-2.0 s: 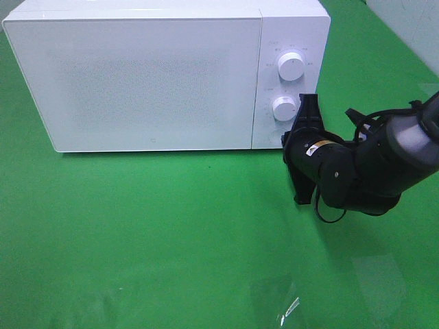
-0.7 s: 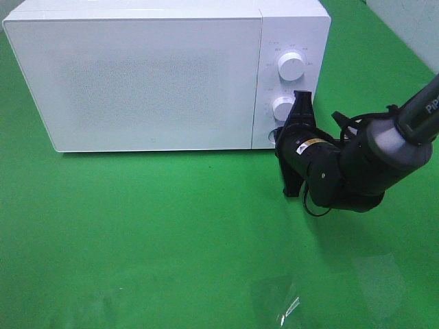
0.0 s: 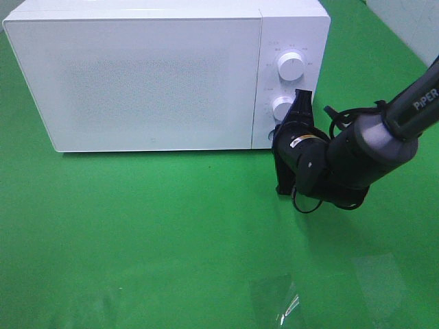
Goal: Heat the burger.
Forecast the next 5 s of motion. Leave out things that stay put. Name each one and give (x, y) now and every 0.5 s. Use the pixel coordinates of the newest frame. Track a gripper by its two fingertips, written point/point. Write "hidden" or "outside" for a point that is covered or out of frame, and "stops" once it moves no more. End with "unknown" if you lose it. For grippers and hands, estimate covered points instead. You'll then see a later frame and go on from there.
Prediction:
white microwave door: (143, 85) (114, 120) (88, 145) (77, 152) stops
right gripper: (276, 133)/(276, 138) (275, 133)/(275, 138) (273, 133)/(273, 139) (270, 138)/(270, 144) (266, 150)/(267, 156) (240, 147)/(259, 167) (246, 151)/(268, 171) (262, 160)/(279, 168) (266, 163)/(285, 163) (249, 141)/(264, 143) (211, 134)/(219, 145)

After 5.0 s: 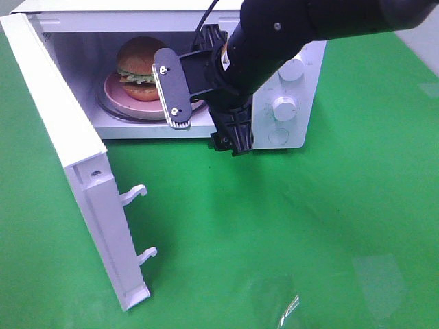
pink plate: (158, 88) (158, 88) (158, 88) (158, 88) (161, 88) (166, 90) (168, 94) (165, 103) (166, 109) (176, 114) (211, 121)
burger: (147, 69) (147, 69) (147, 69) (147, 69) (151, 69) (160, 70) (164, 73) (160, 80) (160, 82) (170, 84) (205, 86)
right gripper: (211, 134)/(219, 145) (187, 122)/(192, 137) (172, 114)/(176, 133) (171, 110)/(176, 132) (172, 109)/(177, 127) (173, 110)/(176, 122) (178, 114)/(180, 122) (187, 122)/(189, 130) (196, 128)/(198, 136) (212, 133)/(214, 141) (255, 142)/(257, 150)

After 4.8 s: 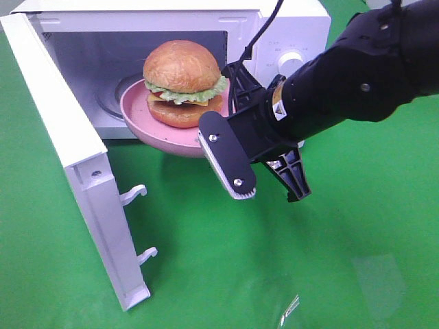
pink plate: (190, 117) (242, 127) (315, 135) (402, 141) (438, 146) hidden hidden hidden hidden (438, 226) (438, 226)
burger: (185, 84) (235, 90) (307, 95) (397, 104) (438, 113) hidden hidden hidden hidden hidden hidden
right gripper: (229, 136)/(231, 143) (293, 152)/(295, 160) (370, 165)/(372, 174) (429, 171)/(431, 181) outside outside (438, 243)/(438, 252) (438, 243)/(438, 254) (423, 229)/(431, 242) (398, 214)/(418, 226) outside

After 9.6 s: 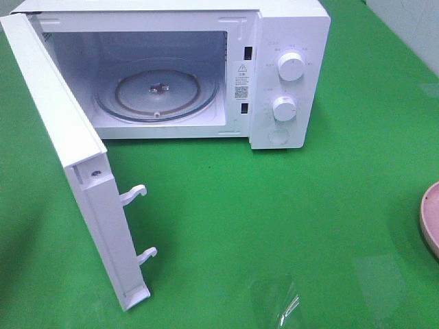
white microwave door: (77, 152) (93, 143) (111, 129) (140, 97) (142, 87) stops
left gripper: outside outside (67, 103)/(68, 140) (99, 91)/(109, 123) (143, 86)/(160, 112) (175, 80)/(195, 102) (192, 106)/(206, 129) (210, 133)/(217, 155) (176, 202)/(171, 242) (50, 145)/(56, 195) outside

